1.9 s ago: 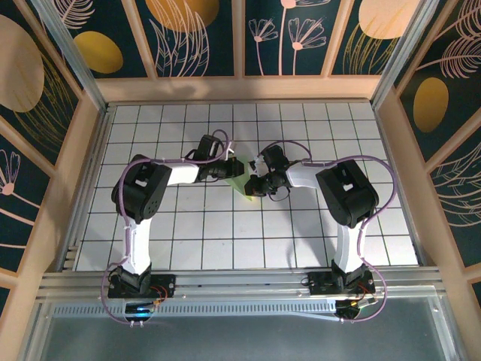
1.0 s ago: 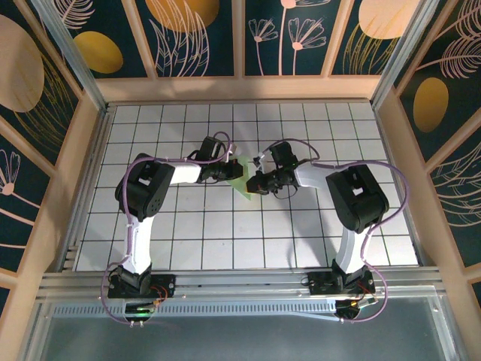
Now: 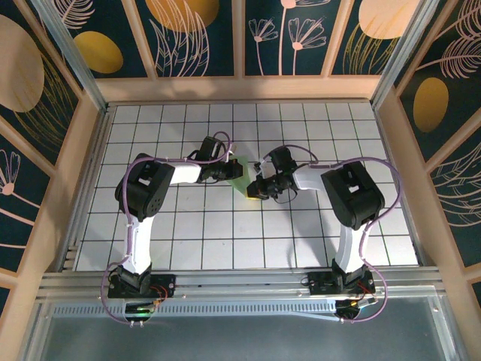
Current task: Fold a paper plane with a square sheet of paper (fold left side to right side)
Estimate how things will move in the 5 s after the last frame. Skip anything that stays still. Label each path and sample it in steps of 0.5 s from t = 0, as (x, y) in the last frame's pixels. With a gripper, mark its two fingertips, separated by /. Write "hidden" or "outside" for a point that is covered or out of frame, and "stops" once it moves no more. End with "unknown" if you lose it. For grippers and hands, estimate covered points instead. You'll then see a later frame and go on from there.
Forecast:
robot's left gripper: (242, 173)/(242, 173) (242, 173)/(242, 173) (241, 173)/(242, 173) (241, 172)/(242, 172) (241, 172)/(241, 172) (241, 172)/(241, 172) (241, 172)/(241, 172) (241, 172)/(241, 172) (241, 172)/(241, 172) (241, 171)/(243, 170) (222, 147)/(227, 145)
robot's right gripper: (246, 197)/(246, 197) (247, 199)/(247, 199) (248, 204)/(248, 204) (246, 194)/(246, 194) (242, 186)/(243, 187) (244, 188)/(244, 188) (245, 191)/(246, 191) (246, 195)/(246, 195) (248, 199)/(248, 199) (251, 201)/(252, 201) (249, 174)/(256, 175)

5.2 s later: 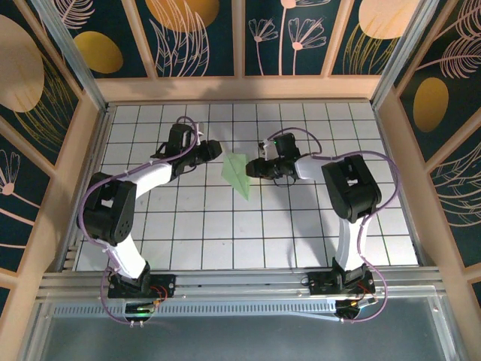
green folded paper: (238, 172) (237, 171) (253, 142) (247, 146) (240, 150) (241, 146) (243, 145) (244, 144) hidden hidden hidden
robot's left gripper: (214, 151)/(220, 148) (208, 150)/(215, 148) (214, 134)/(220, 132) (236, 134)/(240, 134) (239, 138)/(241, 137) (239, 136)/(239, 136) (239, 133)/(239, 133) (242, 135)/(242, 135) (243, 135)/(243, 135) (239, 140)/(242, 139) (204, 128)/(216, 128)
robot's right gripper: (245, 172)/(252, 173) (243, 169)/(243, 169) (258, 142)/(258, 142) (250, 145)/(250, 145) (249, 145)/(249, 145) (251, 146)/(252, 145) (258, 156)/(267, 154) (249, 162)/(255, 161) (249, 155)/(253, 155) (252, 151)/(252, 151) (249, 141)/(250, 141)

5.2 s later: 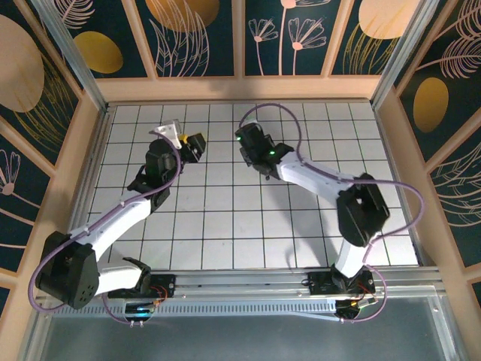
green folded paper: hidden (256, 159) (255, 159) (255, 159) (255, 159) (247, 165) (239, 175) (240, 184) (241, 187) stops
robot's left gripper: (187, 136)/(200, 134) (174, 142)/(187, 138) (195, 140)/(207, 136) (224, 150)/(235, 145) (239, 150)/(247, 145) (243, 155)/(243, 154) (231, 162)/(231, 162) (235, 170)/(235, 170) (234, 172)/(234, 172) (234, 175)/(234, 175) (230, 175)/(233, 174)
robot's right gripper: (257, 145)/(257, 145) (255, 163)/(259, 160) (251, 168)/(270, 160) (277, 151)/(300, 155) (291, 144)/(311, 151) (292, 148)/(307, 154) (271, 162)/(282, 164) (247, 176)/(255, 175) (245, 179)/(251, 178) (247, 173)/(250, 172) (249, 169)/(250, 169)

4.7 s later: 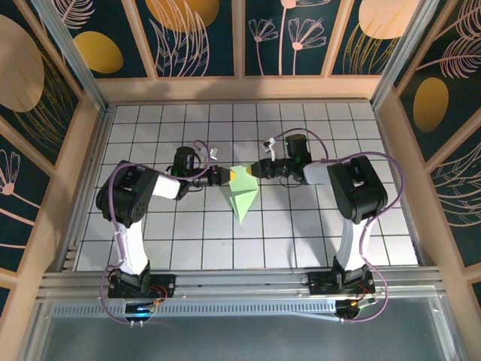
green folded paper: (243, 190) (241, 187) (244, 189) (244, 189) (244, 189) (245, 189) (246, 189) (246, 188) (251, 184) (256, 181) (259, 182)
robot's left gripper: (234, 176)/(234, 176) (223, 167)/(229, 168) (236, 192)/(246, 198) (241, 195)/(252, 203) (239, 198)/(249, 205) (241, 199)/(247, 203) (243, 200)/(243, 200) (245, 200)/(246, 200) (250, 188)/(250, 188) (257, 190)/(257, 190) (260, 189)/(260, 189)
robot's right gripper: (247, 171)/(250, 170) (251, 169)/(251, 169) (254, 172)/(254, 172) (255, 172)/(255, 172) (255, 171)/(255, 171) (255, 171)/(256, 172) (257, 172)/(257, 172) (275, 158)/(282, 162) (285, 169)/(293, 174) (277, 172)/(284, 176) (270, 172)/(276, 177)

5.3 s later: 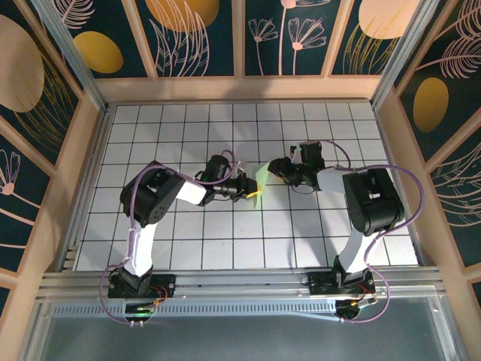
robot's left gripper: (260, 190)/(260, 190) (261, 189)/(261, 189) (261, 190)/(261, 190) (261, 188)/(261, 188) (259, 191)/(261, 190) (253, 188)/(257, 184) (256, 180)/(258, 178) (254, 181)/(255, 181) stops

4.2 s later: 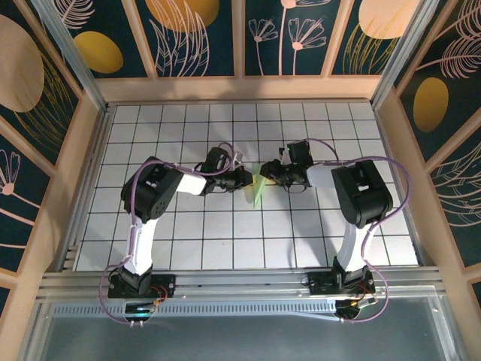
robot's left gripper: (253, 181)/(253, 181) (253, 181)/(253, 181) (253, 181)/(253, 181) (253, 181)/(253, 181) (253, 181)/(253, 181) (252, 181)/(253, 181) (252, 181)/(252, 181) (252, 181)/(252, 181) (243, 175)/(247, 174) (255, 175)/(255, 175) (259, 185)/(259, 185)

